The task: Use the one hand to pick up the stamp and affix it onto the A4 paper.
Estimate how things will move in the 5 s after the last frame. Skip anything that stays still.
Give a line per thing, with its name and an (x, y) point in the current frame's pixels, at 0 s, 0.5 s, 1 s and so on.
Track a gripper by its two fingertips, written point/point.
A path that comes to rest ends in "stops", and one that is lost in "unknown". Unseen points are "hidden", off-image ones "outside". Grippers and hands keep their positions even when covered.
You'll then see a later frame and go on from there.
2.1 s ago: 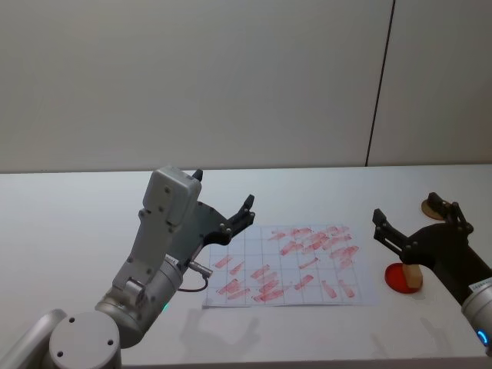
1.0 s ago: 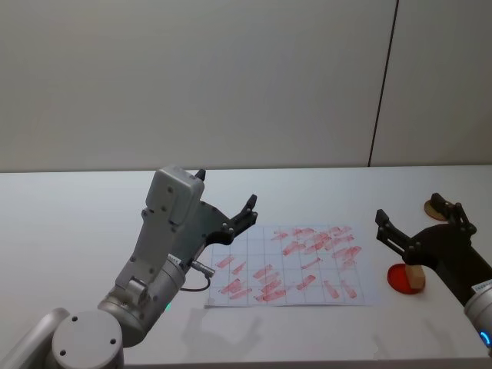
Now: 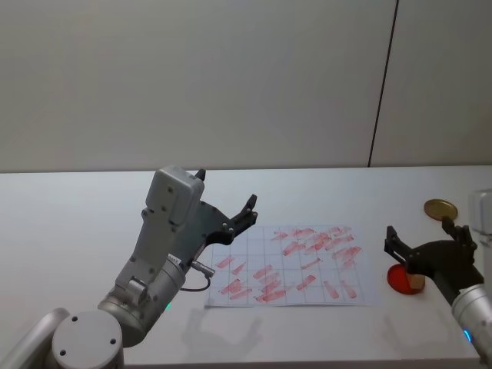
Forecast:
wooden stamp: (414, 274) (414, 274) (414, 273) (413, 273) (412, 273) (413, 272) (416, 273) (419, 275) (420, 278) (421, 264) (418, 219)
robot's right gripper: (388, 232)/(440, 223) (397, 242)/(447, 237) (397, 253)/(444, 252) (394, 259)/(440, 260) (390, 265)/(431, 265) (397, 268)/(420, 268) (406, 270)/(416, 270) (409, 273)/(419, 273) (409, 278)/(420, 278) (410, 262)/(421, 262) (409, 210)/(421, 210)

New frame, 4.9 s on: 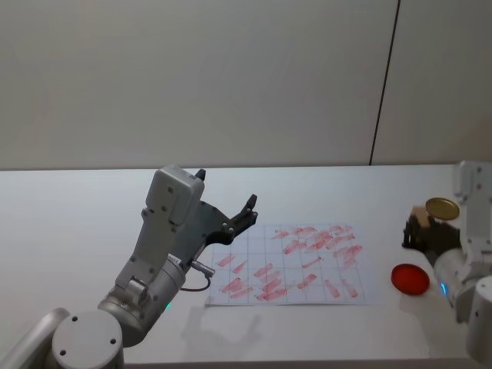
wooden stamp: (421, 223) (399, 214) (364, 245) (343, 277) (337, 286) (337, 287) (338, 281) (344, 246) (352, 204) (375, 221) (399, 237)
robot's right gripper: (410, 220)/(421, 220) (389, 207)/(400, 207) (354, 247)/(364, 245) (333, 278)/(342, 276) (328, 286)/(337, 284) (328, 292)/(337, 290) (328, 286)/(338, 284) (324, 238)/(334, 237) (341, 204)/(352, 202) (384, 213)/(395, 212) (406, 234)/(417, 233)

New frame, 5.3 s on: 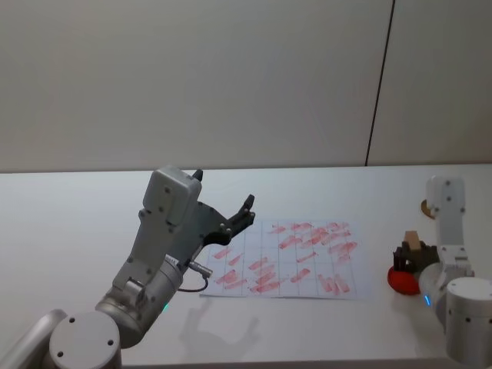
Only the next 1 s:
wooden stamp: (413, 247) (411, 262) (414, 274)
robot's right gripper: (405, 247)/(415, 246) (403, 261)/(414, 260) (397, 268)/(416, 267)

